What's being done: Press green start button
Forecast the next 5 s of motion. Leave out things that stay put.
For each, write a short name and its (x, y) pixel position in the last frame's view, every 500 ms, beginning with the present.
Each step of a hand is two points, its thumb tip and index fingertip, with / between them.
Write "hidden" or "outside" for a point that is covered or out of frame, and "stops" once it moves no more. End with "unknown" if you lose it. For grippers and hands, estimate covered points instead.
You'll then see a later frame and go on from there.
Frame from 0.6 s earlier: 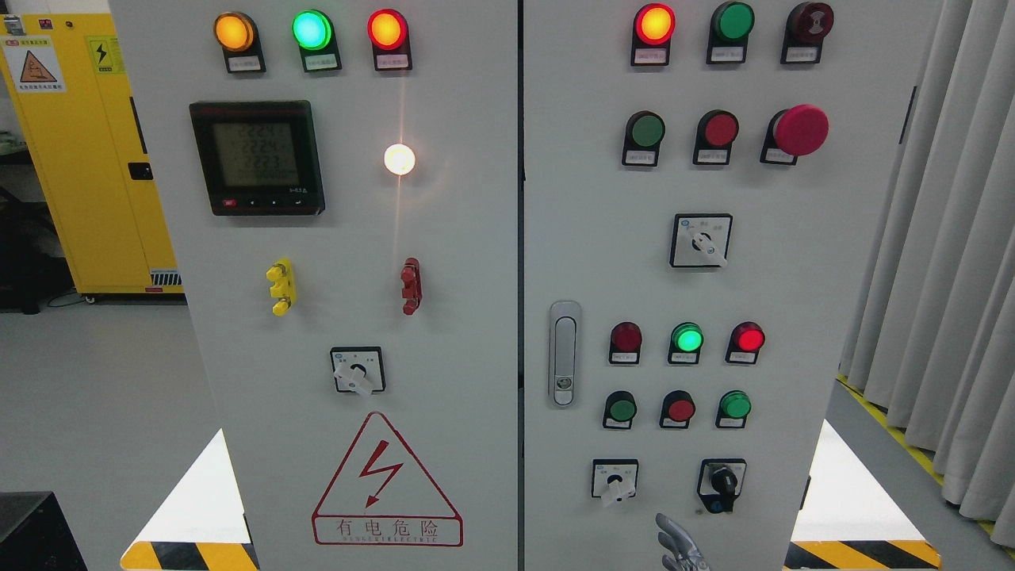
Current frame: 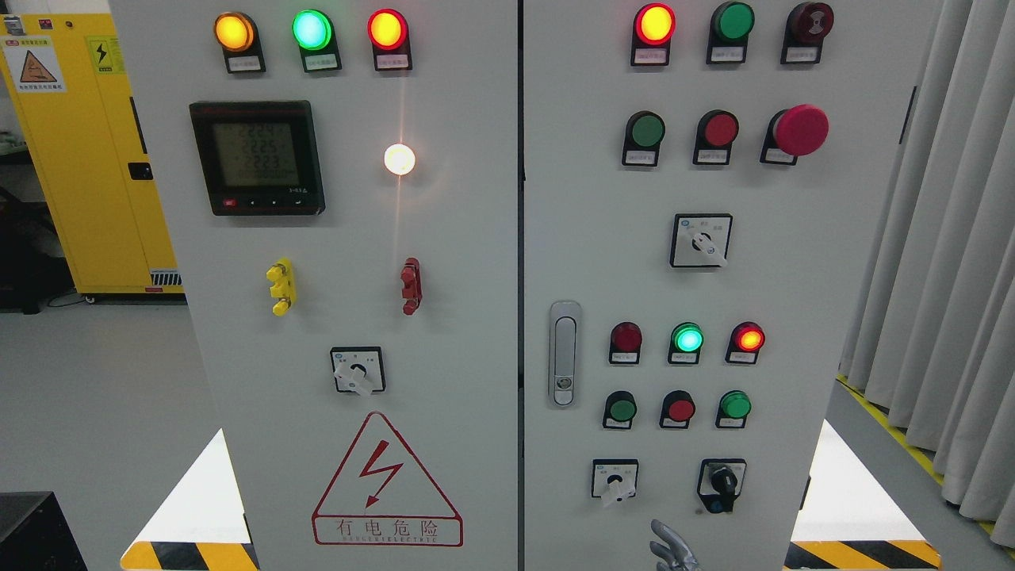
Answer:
grey robot hand: outside outside outside (617, 547)/(610, 451) (629, 522)/(620, 432) (641, 498)/(630, 412) (630, 501)/(620, 417) (625, 496)/(619, 416) stops

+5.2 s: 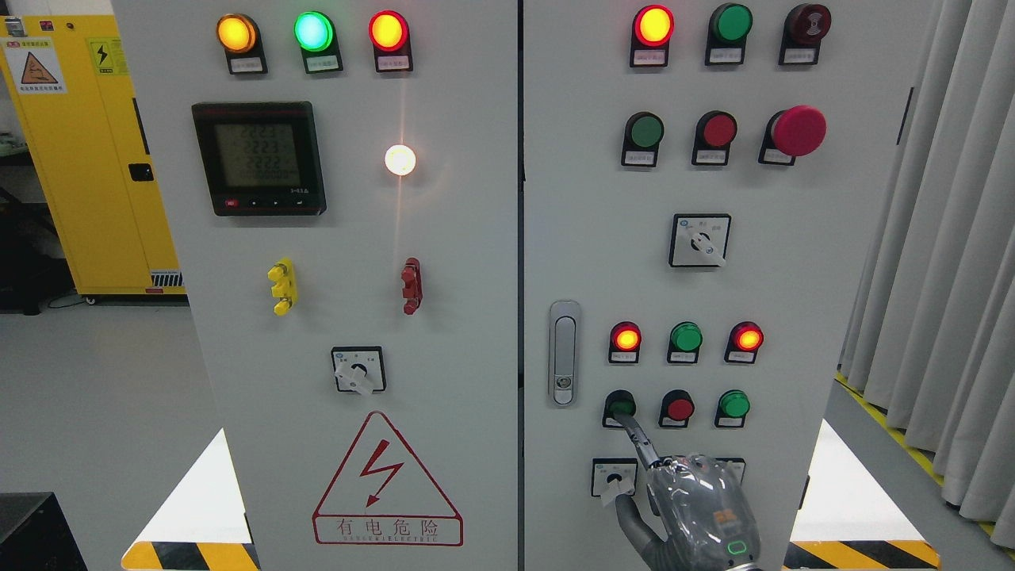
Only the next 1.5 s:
grey robot hand: (622, 498)/(619, 414) (622, 484)/(623, 397) (612, 476)/(630, 382) (615, 492)/(649, 397)

